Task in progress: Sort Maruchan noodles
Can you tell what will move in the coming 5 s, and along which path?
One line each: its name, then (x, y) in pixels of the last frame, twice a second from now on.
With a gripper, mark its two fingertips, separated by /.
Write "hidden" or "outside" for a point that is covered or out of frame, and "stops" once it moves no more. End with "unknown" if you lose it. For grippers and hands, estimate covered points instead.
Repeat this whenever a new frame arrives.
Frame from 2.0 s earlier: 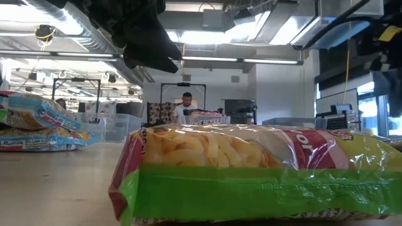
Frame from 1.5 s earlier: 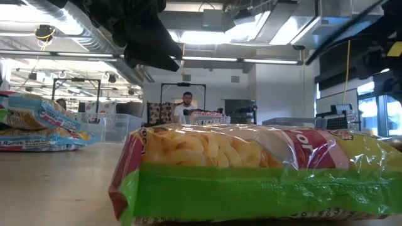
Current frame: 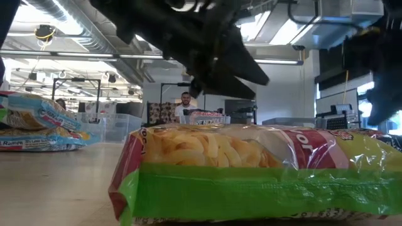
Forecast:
black Maruchan Fire Noodle packet: (368, 141) (361, 140) (353, 137) (340, 128) (342, 131) (336, 127) (308, 103) (276, 75) (269, 73) (252, 68) (222, 62)
robot's left gripper: (255, 95)/(267, 82) (271, 123)/(286, 112) (274, 152)/(290, 145) (271, 155)/(287, 148) (276, 146)/(292, 138) (279, 130)/(294, 121) (251, 49)/(260, 27) (259, 57)/(270, 19) (253, 75)/(262, 52) (248, 75)/(250, 67) (217, 61)/(218, 59)
robot's right gripper: (374, 101)/(370, 124) (351, 120)/(354, 144) (347, 135)/(351, 158) (326, 115)/(330, 145) (318, 116)/(319, 142) (322, 128)/(321, 136) (308, 98)/(305, 103) (281, 69)/(278, 72) (273, 62)/(270, 66) (265, 56)/(261, 62) (269, 54)/(269, 58)

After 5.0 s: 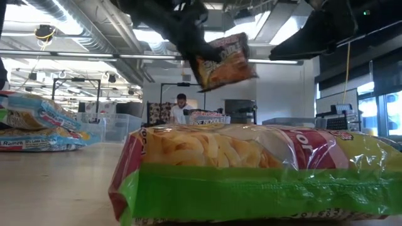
black Maruchan Fire Noodle packet: (222, 62) (204, 87) (203, 89) (204, 109) (205, 123) stops
robot's left gripper: (217, 61)/(218, 59) (202, 86)/(203, 85) (202, 87)/(203, 86) (202, 109)/(203, 109) (204, 120)/(205, 120) (204, 116)/(206, 118) (206, 92)/(209, 93) (208, 72)/(212, 71) (207, 62)/(208, 56) (196, 38)/(191, 21) (199, 13)/outside
robot's right gripper: (269, 54)/(269, 58) (271, 86)/(274, 87) (270, 87)/(273, 88) (271, 88)/(274, 89) (271, 88)/(274, 89) (271, 89)/(274, 90) (272, 90)/(274, 91) (272, 89)/(274, 92) (272, 86)/(272, 91) (281, 65)/(276, 80) (298, 31)/(284, 57)

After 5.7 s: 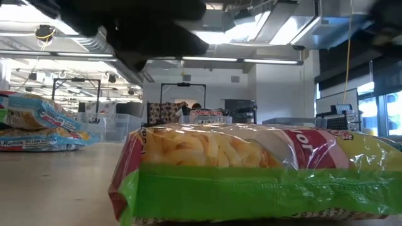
orange ramen packet: hidden hidden hidden (392, 139) (378, 142) stops
robot's left gripper: (204, 44)/(200, 12) (215, 77)/(217, 54) (218, 79)/(222, 58) (221, 79)/(224, 61) (231, 67)/(237, 44) (246, 64)/(254, 42) (251, 63)/(260, 41) (317, 99)/(341, 84) (320, 134)/(343, 123) (317, 148)/(339, 140) (306, 153)/(325, 148)
robot's right gripper: outside outside outside (399, 125)/(390, 130) outside/(397, 120) outside (359, 118)/(355, 122) outside/(399, 127) outside outside (378, 127)/(380, 154)

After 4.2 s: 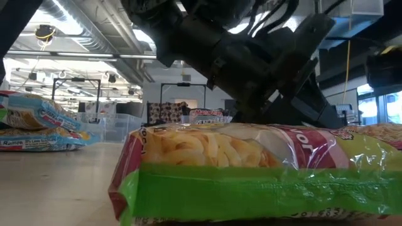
black Maruchan Fire Noodle packet: hidden hidden hidden hidden (366, 127) (371, 123) (346, 107) (301, 87) (273, 80) (268, 77) (264, 72)
green and maroon ramen packet: (267, 174) (267, 174) (267, 174) (267, 174) (256, 175) stops
robot's left gripper: (318, 139)/(340, 129) (311, 152)/(331, 146) (305, 153)/(325, 148) (306, 153)/(325, 149) (306, 154)/(324, 151) (326, 129)/(348, 123) (289, 123)/(301, 123) (231, 65)/(234, 62) (237, 48)/(243, 37) (256, 63)/(265, 46) (255, 68)/(260, 58)
robot's right gripper: outside (389, 126)/(389, 154) (388, 137)/(390, 162) (377, 126)/(381, 162) (354, 98)/(353, 138) (350, 101)/(346, 126) (347, 100)/(341, 114) (296, 54)/(291, 60) (276, 75)/(274, 78) (271, 61)/(268, 65) (269, 58)/(267, 62)

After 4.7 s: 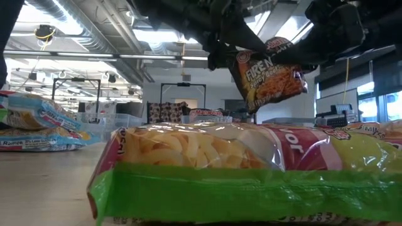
black Maruchan Fire Noodle packet: (268, 75) (262, 71) (248, 70) (211, 86) (209, 110) (209, 115) stops
robot's left gripper: (256, 66)/(264, 50) (256, 67)/(260, 60) (229, 61)/(231, 58) (203, 78)/(205, 78) (205, 103)/(206, 104) (196, 103)/(202, 104) (199, 105)/(205, 104) (196, 90)/(202, 88) (202, 84)/(207, 82) (185, 82)/(189, 78) (180, 90)/(186, 88)
robot's right gripper: (270, 59)/(268, 62) (268, 55)/(266, 59) (266, 43)/(266, 53) (266, 51)/(267, 59) (266, 52)/(268, 61) (266, 52)/(268, 61) (266, 52)/(268, 61) (266, 53)/(268, 61) (267, 61)/(269, 68) (255, 69)/(260, 77) (244, 101)/(250, 103)

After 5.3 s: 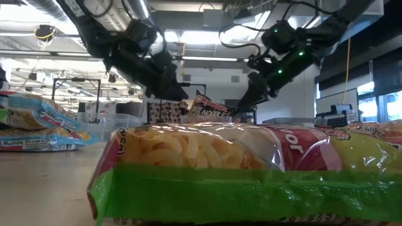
black Maruchan Fire Noodle packet: (207, 116) (207, 116) (207, 116) (206, 116) (207, 115) (209, 115) (210, 114) (209, 109) (211, 104) (214, 107) (214, 115)
robot's left gripper: (182, 100)/(188, 97) (188, 117)/(194, 114) (190, 113)/(195, 109) (185, 107)/(190, 103) (187, 114)/(193, 111) (186, 104)/(192, 101) (184, 111)/(189, 108) (180, 106)/(185, 103) (168, 89)/(172, 85) stops
robot's right gripper: (236, 106)/(241, 106) (227, 97)/(228, 97) (228, 93)/(228, 93) (240, 115)/(240, 115) (222, 97)/(223, 97) (212, 85)/(215, 89) (210, 108)/(213, 111) (211, 108)/(211, 108) (214, 91)/(214, 91) (215, 100)/(215, 100) (217, 101)/(217, 101)

